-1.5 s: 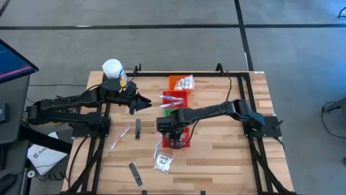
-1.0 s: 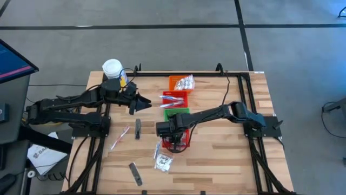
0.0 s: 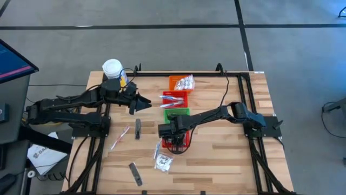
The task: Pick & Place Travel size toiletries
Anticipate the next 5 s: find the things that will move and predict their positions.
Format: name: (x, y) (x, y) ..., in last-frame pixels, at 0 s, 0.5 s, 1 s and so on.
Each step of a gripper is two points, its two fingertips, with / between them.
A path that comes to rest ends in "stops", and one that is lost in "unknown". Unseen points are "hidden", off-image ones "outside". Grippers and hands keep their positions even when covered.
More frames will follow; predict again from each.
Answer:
robot's left gripper: (152, 102)/(152, 105) (152, 102)/(152, 105) (152, 102)/(152, 105) (152, 103)/(152, 107) (152, 104)/(153, 108) (158, 112)/(160, 114) (158, 126)/(161, 126) (152, 128)/(152, 128) (139, 135)/(139, 135) (121, 136)/(121, 136) (115, 136)/(120, 138)
robot's right gripper: (177, 142)/(177, 139) (176, 144)/(177, 138) (173, 138)/(174, 133) (169, 130)/(171, 126) (169, 104)/(171, 100) (184, 95)/(185, 91) (188, 109)/(186, 105) (187, 106)/(186, 103) (186, 108)/(185, 105) stops

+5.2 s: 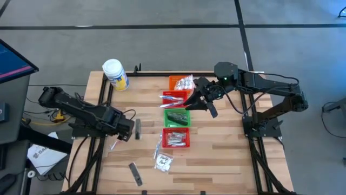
wrapped pink toothbrush: (120, 138) (120, 138) (120, 138) (120, 138) (121, 137) (133, 133) (145, 128) (163, 97) (163, 96) (164, 100) (167, 103)
robot's left gripper: (113, 135)/(120, 139) (114, 135)/(121, 139) (113, 139)/(119, 143) (113, 140)/(118, 143) (115, 142)/(117, 143) (122, 146)/(122, 146) (142, 135)/(143, 135) (167, 103)/(167, 104) (168, 102)/(168, 102) (170, 110)/(170, 110) (172, 107)/(172, 107)
robot's right gripper: (185, 109)/(184, 106) (186, 111)/(184, 107) (186, 111)/(184, 107) (185, 111)/(183, 107) (185, 111)/(183, 107) (185, 111)/(183, 107) (184, 109)/(183, 105) (183, 110)/(181, 106) (177, 100)/(176, 97) (172, 102)/(169, 98) (170, 100)/(169, 96)

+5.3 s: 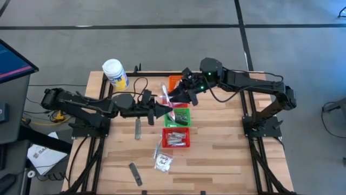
wrapped pink toothbrush: (169, 103) (171, 103) (172, 103) (172, 103) (173, 96) (177, 78) (180, 57) (179, 52) (178, 55) (177, 57) (175, 60)
robot's left gripper: (173, 108)/(173, 108) (175, 108)/(175, 109) (176, 108)/(176, 108) (176, 109)/(176, 109) (173, 106)/(173, 107) (162, 92)/(160, 96) (169, 83)/(169, 86) (180, 68)/(181, 71) (176, 62)/(176, 65) stops
robot's right gripper: (170, 100)/(169, 95) (169, 99)/(169, 94) (170, 99)/(169, 96) (170, 98)/(170, 98) (171, 95)/(171, 95) (175, 75)/(175, 75) (185, 42)/(185, 42) (182, 47)/(182, 47) (180, 52)/(180, 52) stops

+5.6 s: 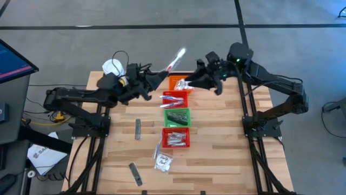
wrapped pink toothbrush: (173, 63) (176, 104) (181, 123) (181, 123) (182, 121) (184, 119) (185, 118) (185, 116) (183, 113) (175, 109) (174, 106)
robot's left gripper: (169, 70)/(169, 70) (167, 105)/(167, 106) (176, 126)/(176, 127) (176, 124)/(177, 124) (180, 123)/(180, 123) (183, 120)/(183, 120) (183, 119)/(184, 119) (183, 117)/(184, 118) (171, 91)/(173, 94) (168, 90)/(170, 93) (168, 95)/(169, 97)
robot's right gripper: (187, 84)/(185, 80) (206, 88)/(199, 84) (198, 114)/(192, 110) (193, 126)/(189, 120) (191, 124)/(187, 117) (191, 122)/(188, 116) (192, 121)/(190, 118) (192, 118)/(192, 118) (188, 114)/(188, 114) (178, 109)/(178, 109) (174, 104)/(174, 104)

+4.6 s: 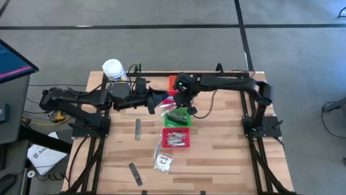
wrapped pink toothbrush: (174, 108) (174, 106) (174, 103) (174, 101) stops
robot's left gripper: (168, 91)/(170, 94) (168, 96)/(169, 98) (168, 95)/(169, 97) (168, 95)/(169, 97) (168, 95)/(169, 97) (168, 96)/(170, 98) (168, 97)/(170, 99) (168, 97)/(170, 99) (168, 97)/(170, 99) (168, 105)/(170, 106) (168, 108)/(170, 110)
robot's right gripper: (177, 107)/(176, 107) (173, 103)/(173, 103) (173, 99)/(173, 99) (175, 103)/(175, 103) (176, 102)/(176, 101) (175, 104)/(174, 99) (176, 105)/(175, 98) (184, 111)/(182, 105) (193, 117)/(189, 114) (201, 115)/(195, 110) (210, 115)/(202, 110)

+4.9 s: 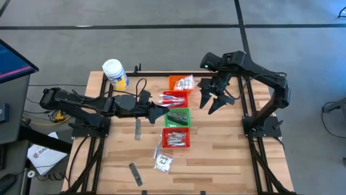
wrapped black comb: (138, 129) (138, 129) hidden hidden hidden (138, 129) (138, 129) (139, 130) (139, 132) (140, 134) (140, 140)
robot's left gripper: (168, 108)/(170, 110) (169, 113)/(169, 115) (164, 128)/(164, 128) (155, 139)/(156, 139) (145, 129)/(145, 129) (133, 134)/(133, 135) (131, 129)/(131, 129) (134, 119)/(134, 119) (137, 122)/(137, 122) (143, 132)/(143, 132) (147, 137)/(147, 137)
robot's right gripper: (209, 114)/(201, 109) (204, 118)/(198, 109) (183, 127)/(181, 119) (175, 149)/(174, 139) (168, 138)/(169, 129) (163, 135)/(165, 126) stops

